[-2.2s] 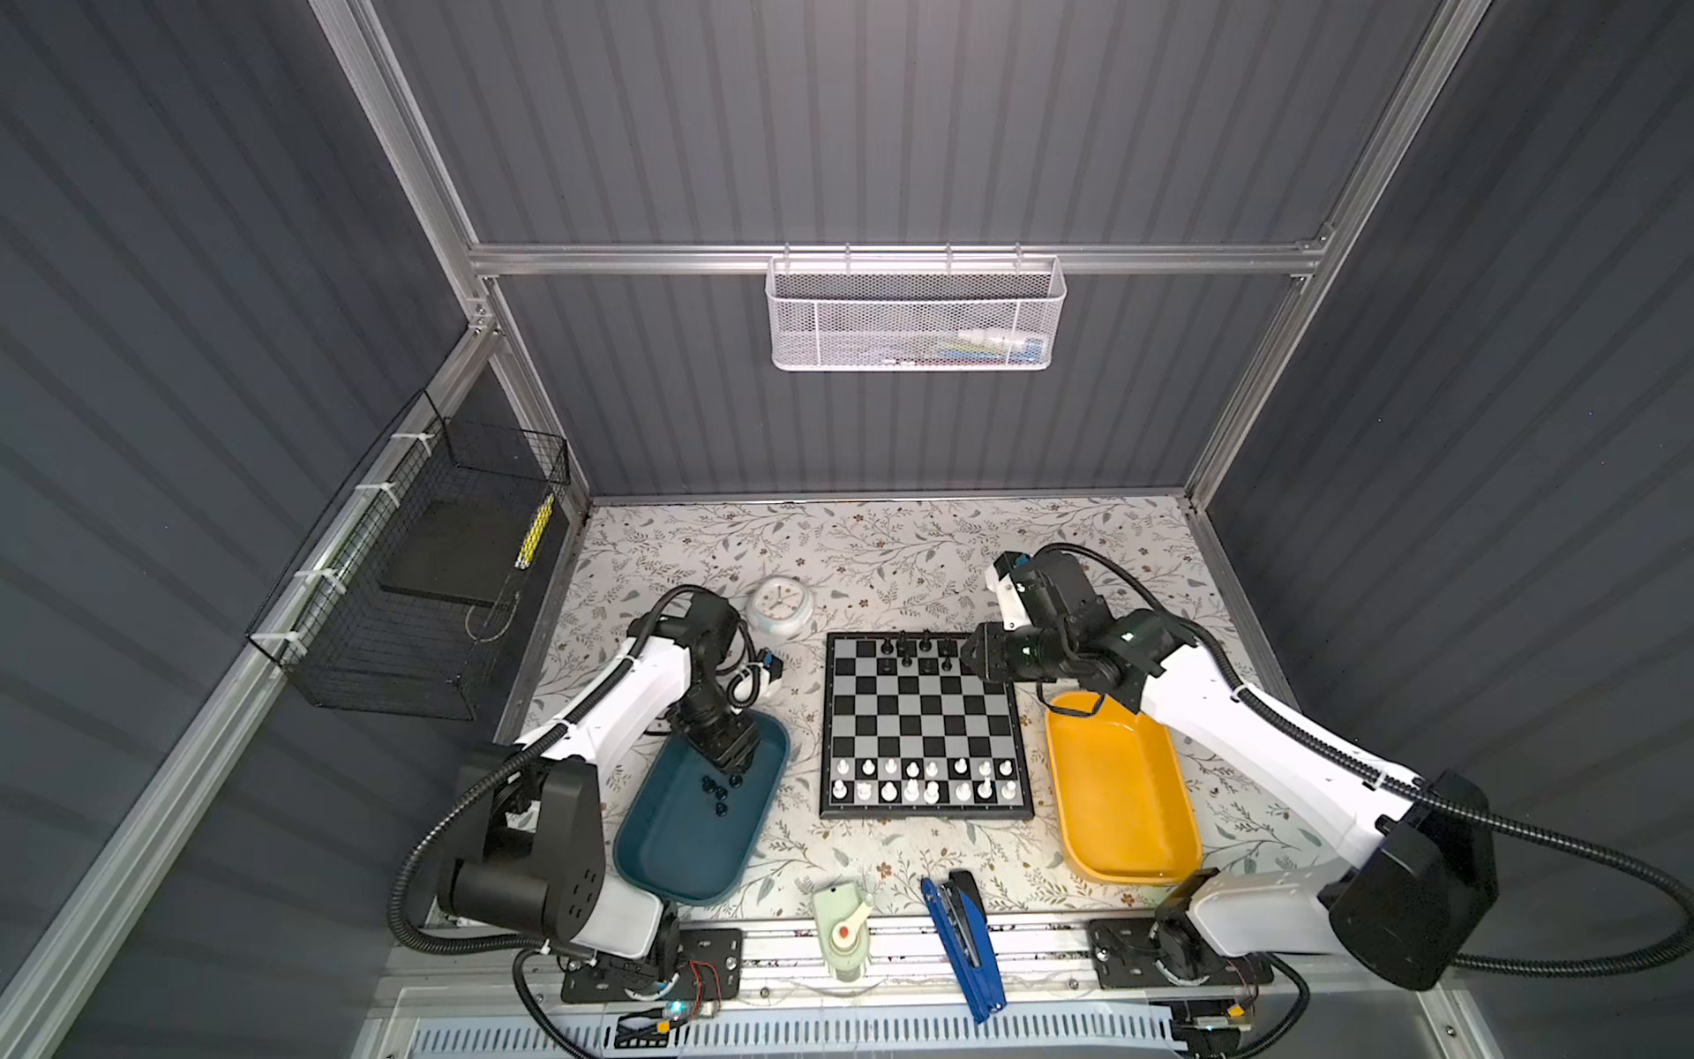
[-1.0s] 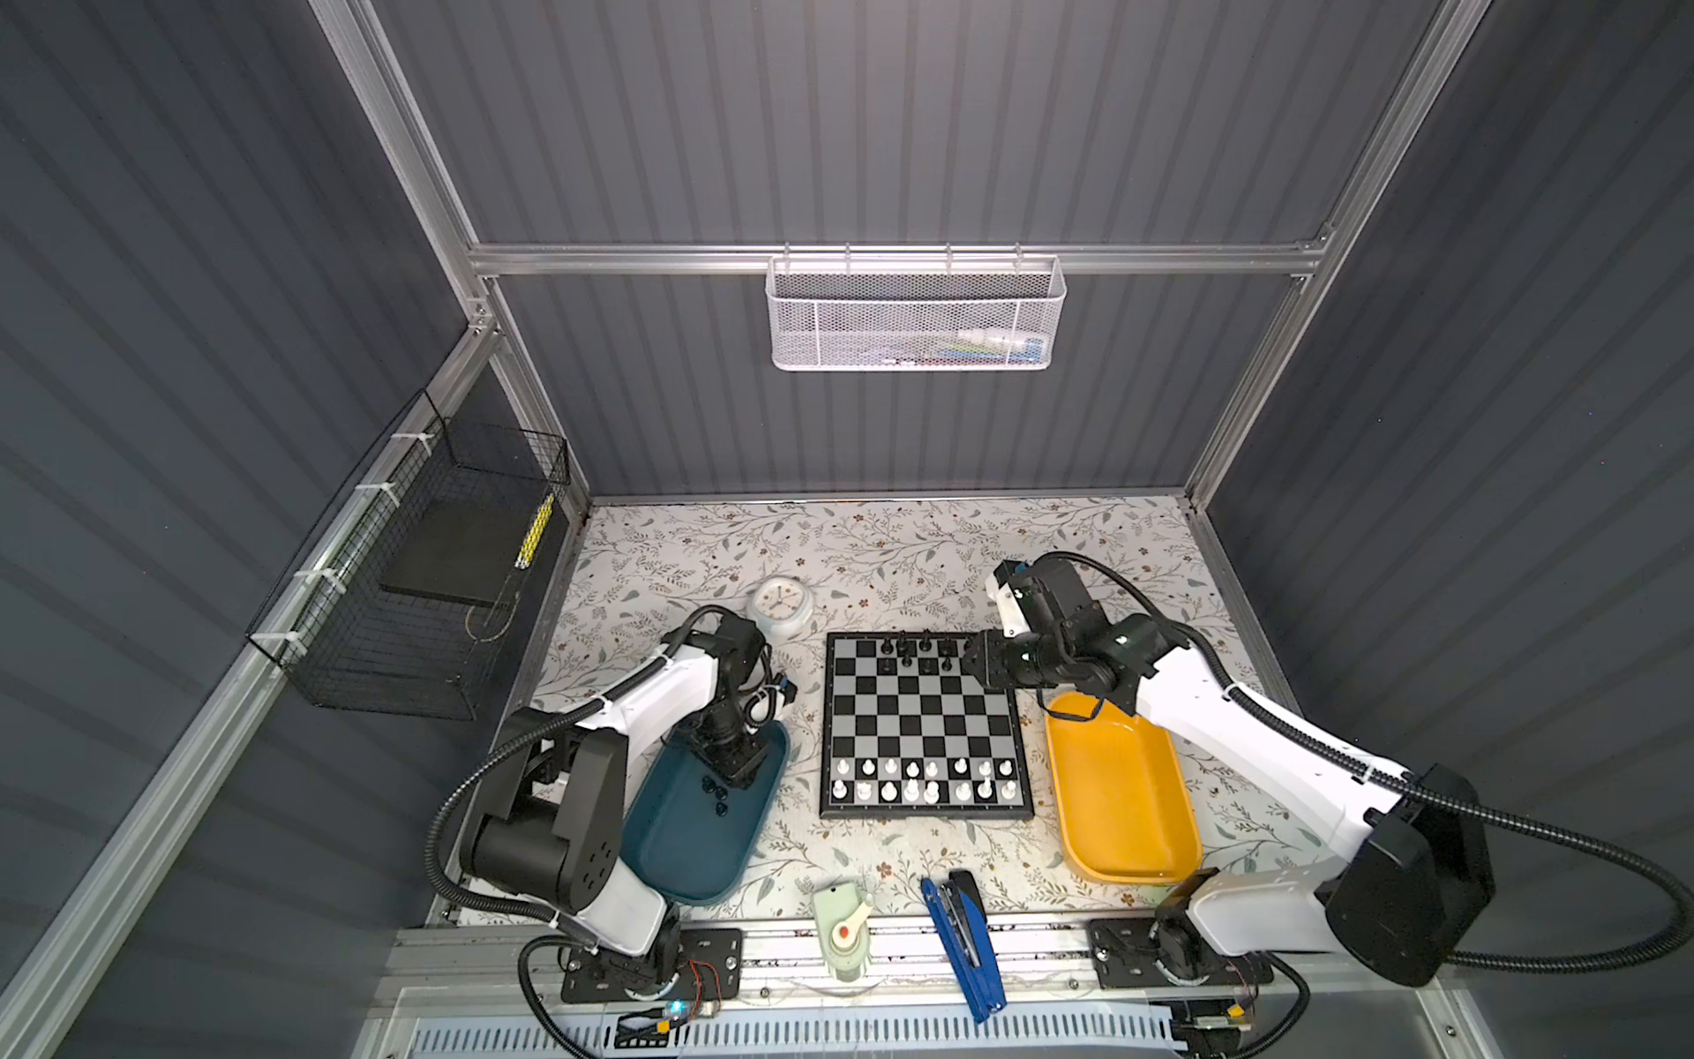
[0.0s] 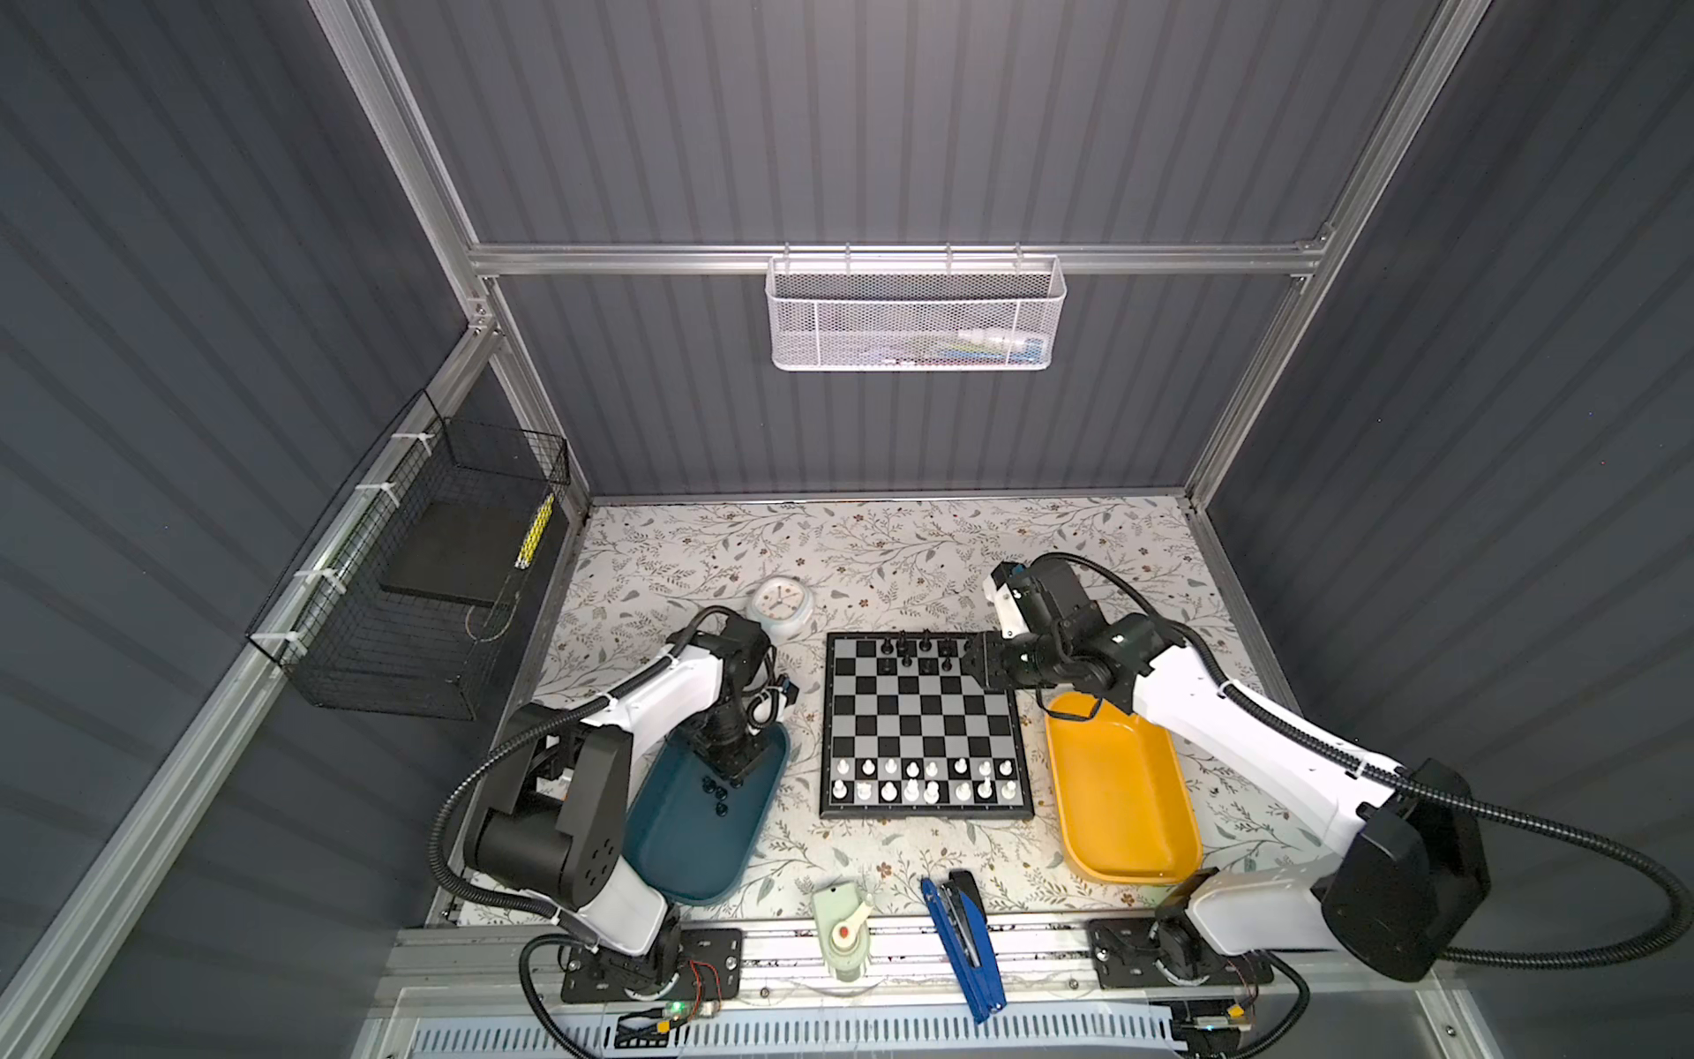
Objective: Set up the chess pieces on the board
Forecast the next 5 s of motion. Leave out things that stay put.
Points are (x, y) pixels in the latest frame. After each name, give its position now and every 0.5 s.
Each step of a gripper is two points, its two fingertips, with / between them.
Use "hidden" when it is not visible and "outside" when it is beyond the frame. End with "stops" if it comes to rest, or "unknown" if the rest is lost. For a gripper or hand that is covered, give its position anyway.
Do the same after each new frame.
robot's left gripper: (735, 775)/(739, 779) (734, 775)/(737, 778) (734, 762)/(737, 765) (729, 754)/(732, 757) (722, 739)/(725, 743) (727, 697)/(730, 700) (756, 650)/(759, 653) (782, 631)/(784, 634) (796, 621)/(799, 624) (832, 618)/(834, 621) (852, 626)/(854, 629)
robot's right gripper: (963, 664)/(979, 664) (954, 667)/(969, 667) (948, 669)/(963, 668) (939, 677)/(953, 676) (925, 682)/(938, 679) (924, 688)/(937, 686) (929, 681)/(943, 678) (942, 669)/(957, 667) (948, 676)/(963, 675) (959, 681)/(974, 680) (967, 689)/(983, 688)

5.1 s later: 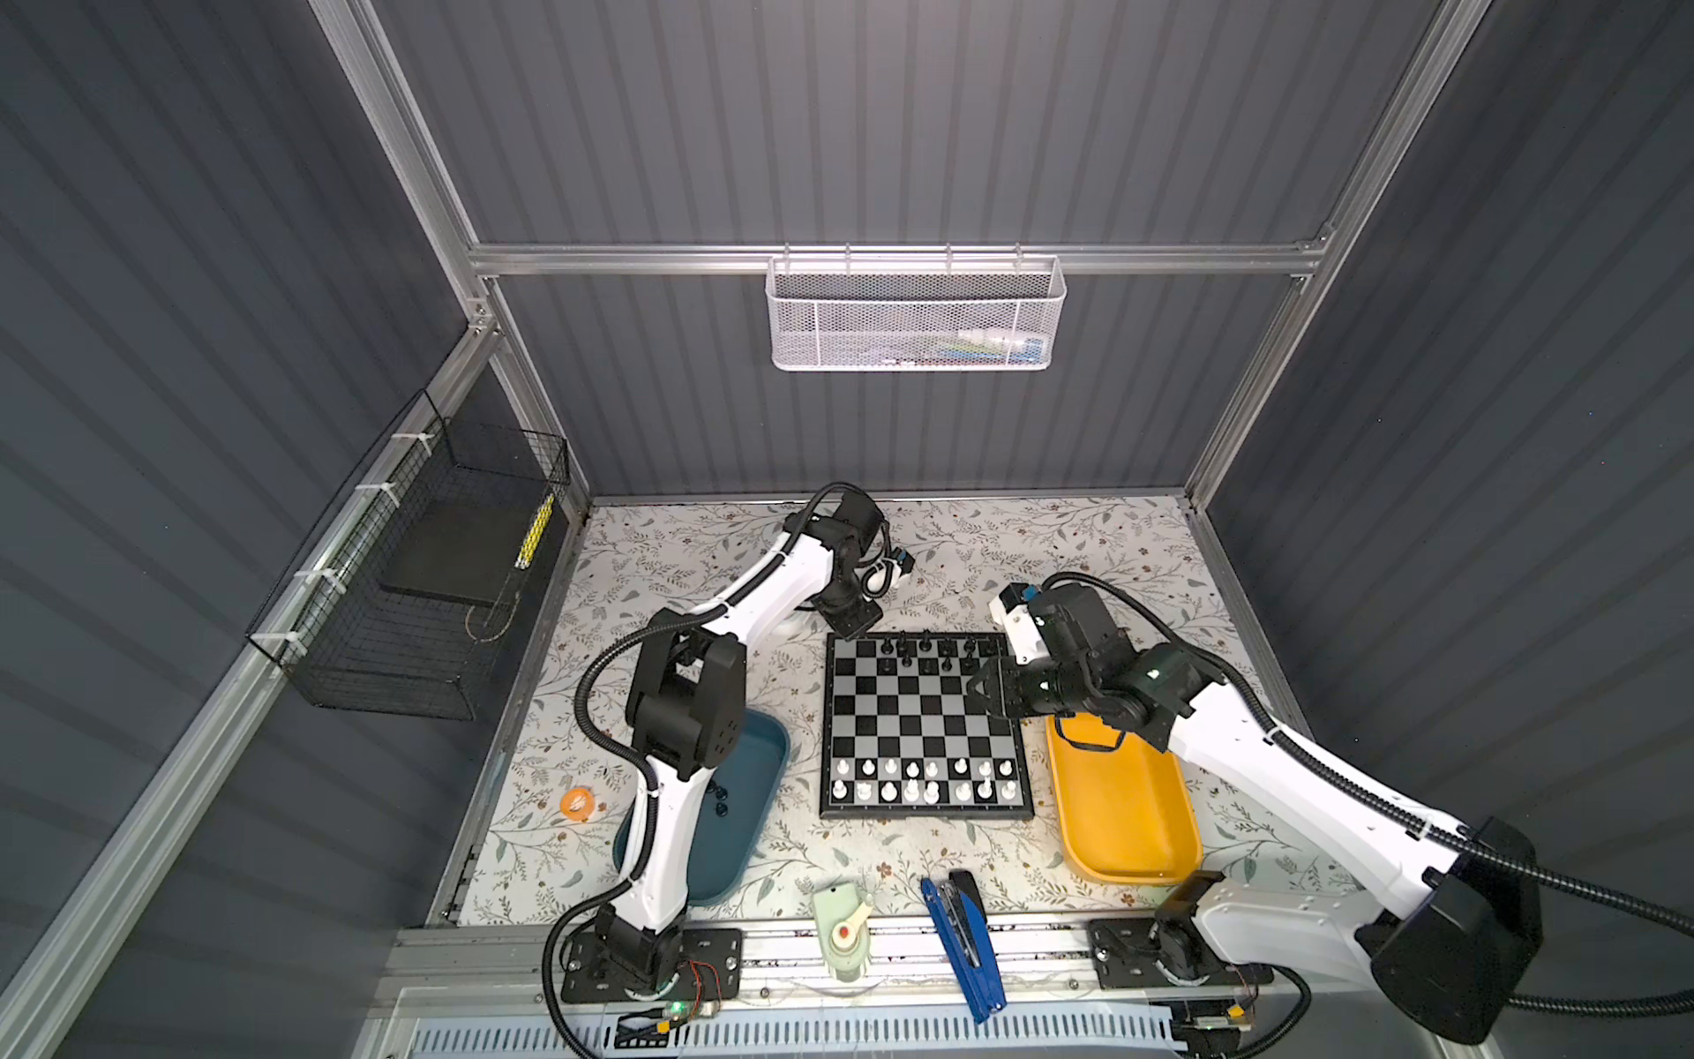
robot's left gripper: (853, 627)/(856, 630) (864, 629)/(867, 632) (867, 634)/(869, 638) (866, 636)/(868, 639) (866, 640)/(868, 643) (864, 639)/(870, 647) (864, 637)/(872, 649) stops

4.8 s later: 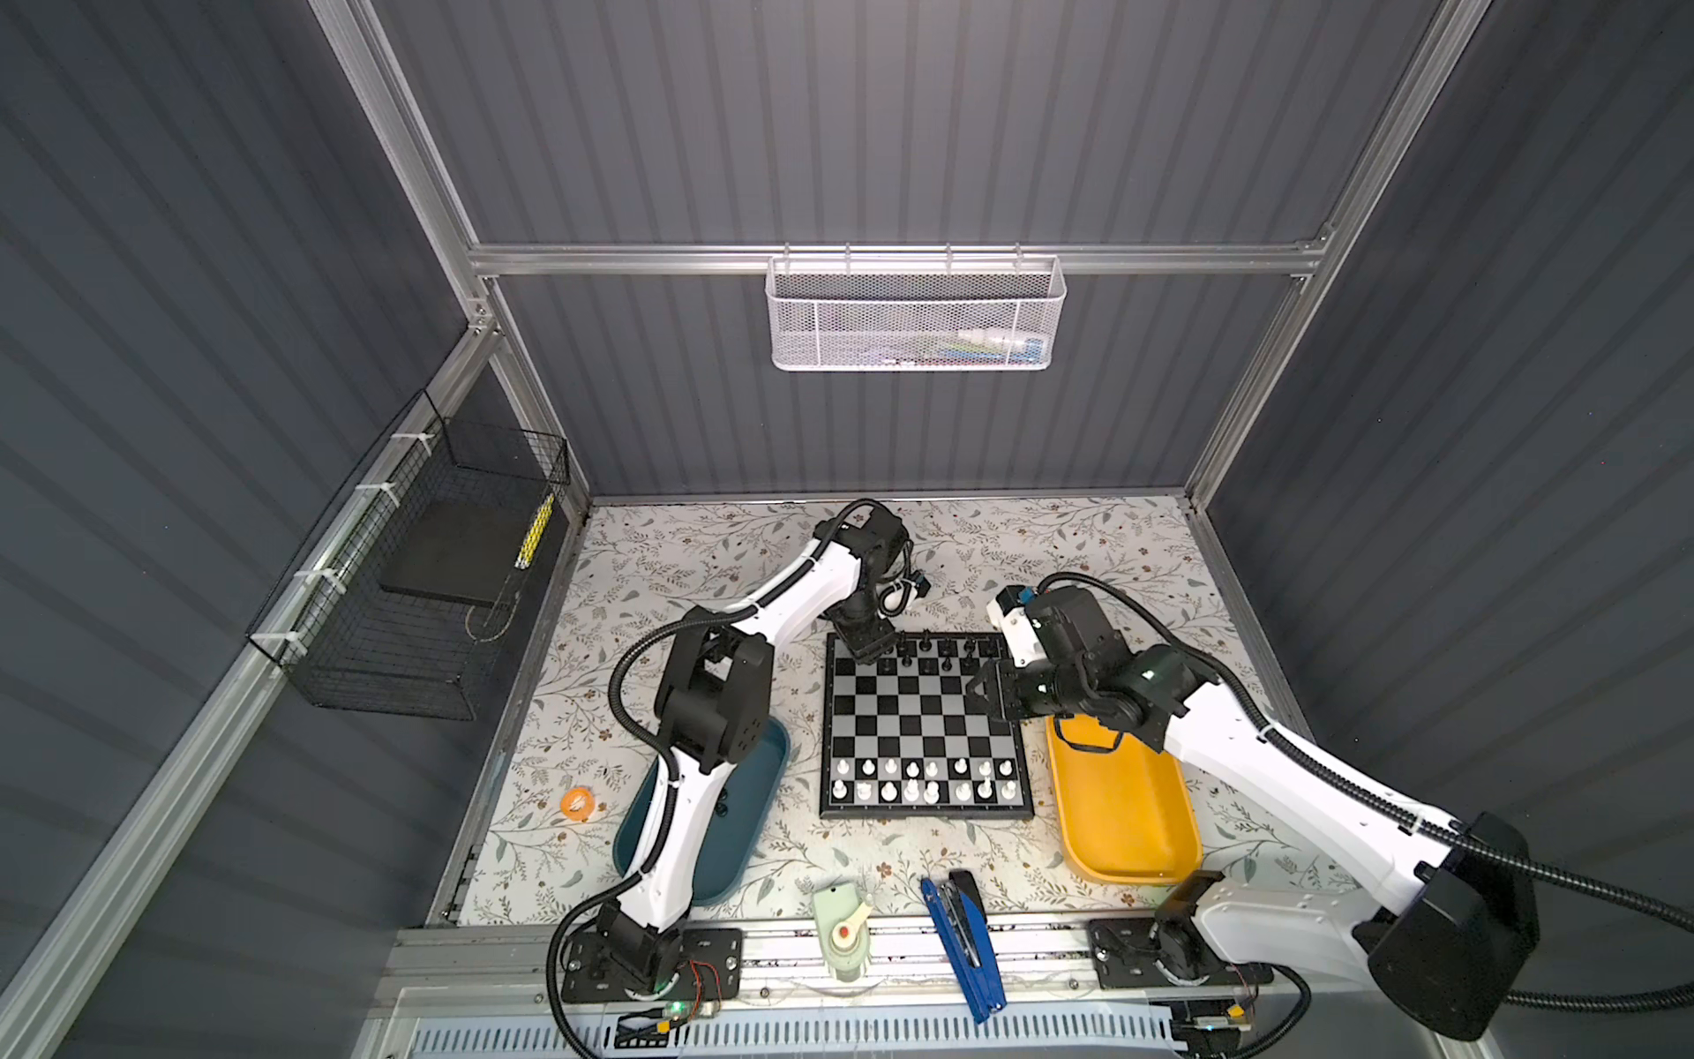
robot's left gripper: (851, 630)/(872, 662) (829, 631)/(852, 666) (741, 660)/(770, 691) (711, 719)/(736, 749) (693, 742)/(709, 773) (695, 756)/(706, 787) (697, 762)/(704, 792) (701, 767)/(707, 792) (703, 773)/(707, 791) stops
robot's right gripper: (966, 691)/(985, 689) (970, 686)/(989, 684) (968, 678)/(986, 676) (956, 663)/(973, 661) (941, 649)/(957, 648) stops

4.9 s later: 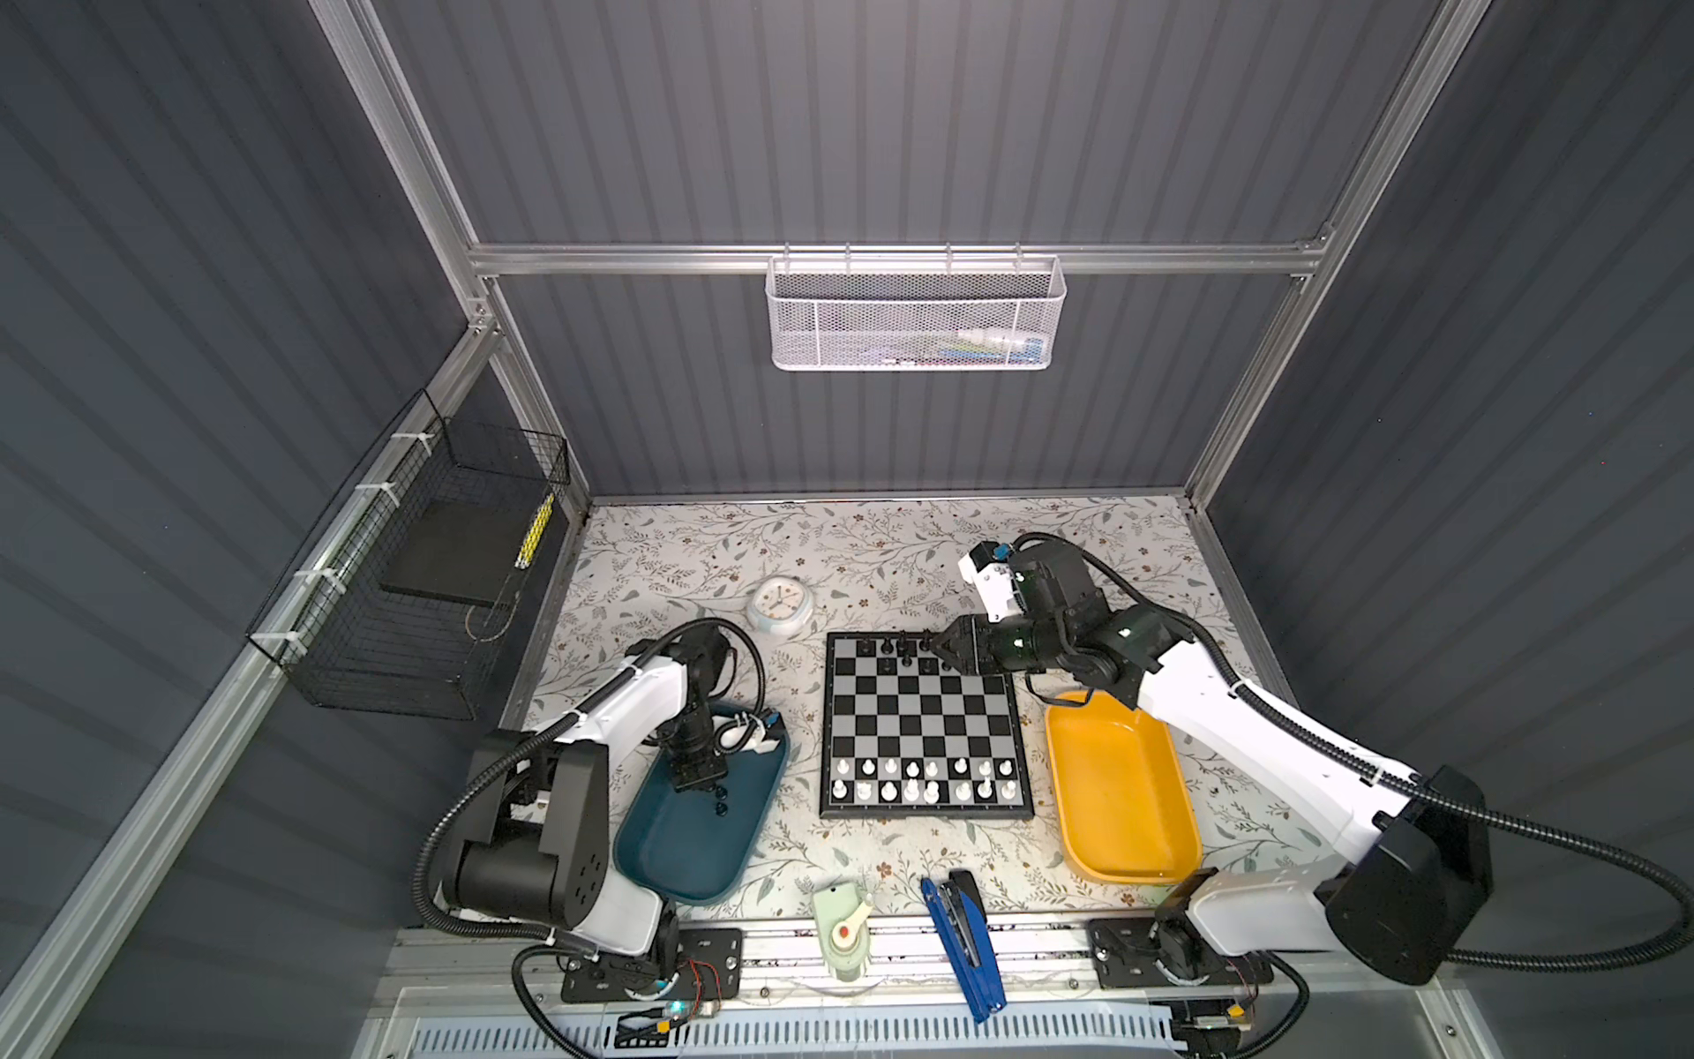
robot's left gripper: (702, 780)/(704, 788) (700, 781)/(702, 787) (694, 773)/(695, 780) (691, 748)/(693, 754) (714, 700)/(716, 706) (777, 650)/(779, 656) (819, 635)/(821, 641) (834, 637)/(836, 642) stops
robot's right gripper: (931, 648)/(948, 647) (931, 648)/(948, 647) (928, 651)/(945, 650) (927, 651)/(943, 650) (926, 651)/(943, 649) (934, 655)/(951, 654) (945, 668)/(962, 666) stops

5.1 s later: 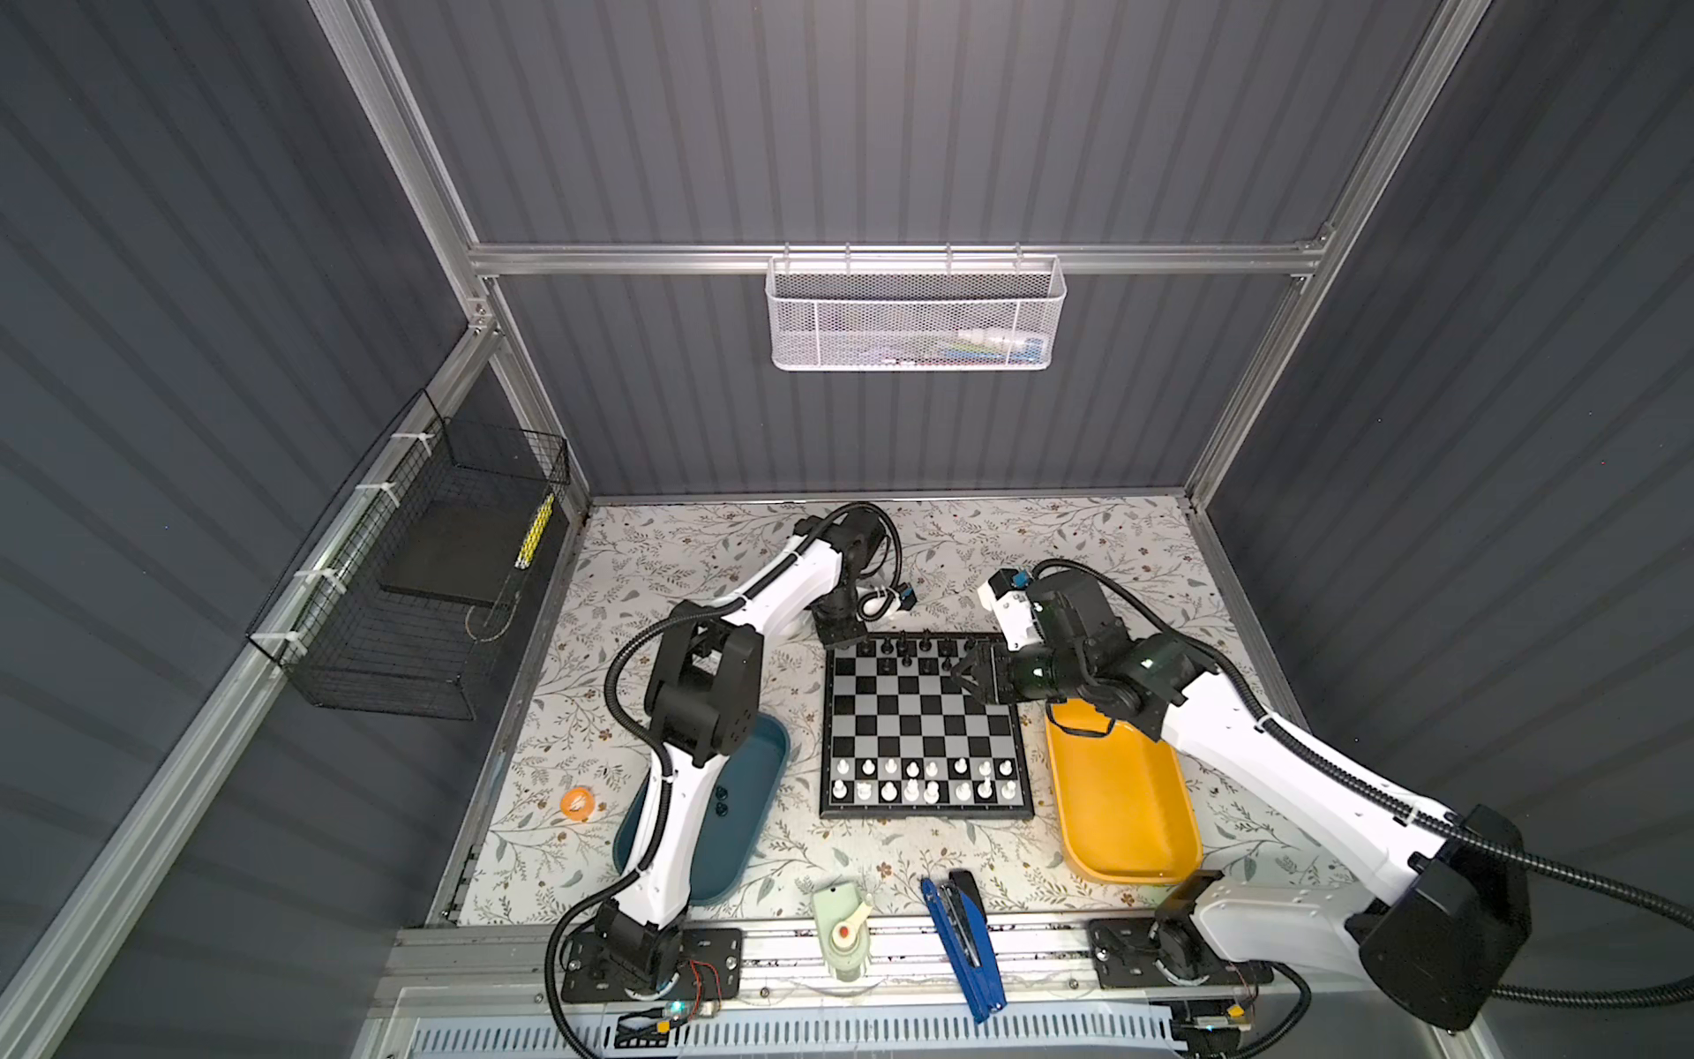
robot's left gripper: (840, 638)/(842, 645) (840, 635)/(844, 648) (838, 627)/(845, 653) (831, 615)/(840, 648) (802, 610)/(817, 644) (738, 652)/(760, 681) (712, 714)/(736, 741) (710, 733)/(734, 755) (709, 751)/(732, 770) (703, 773)/(722, 791) (706, 771)/(722, 788)

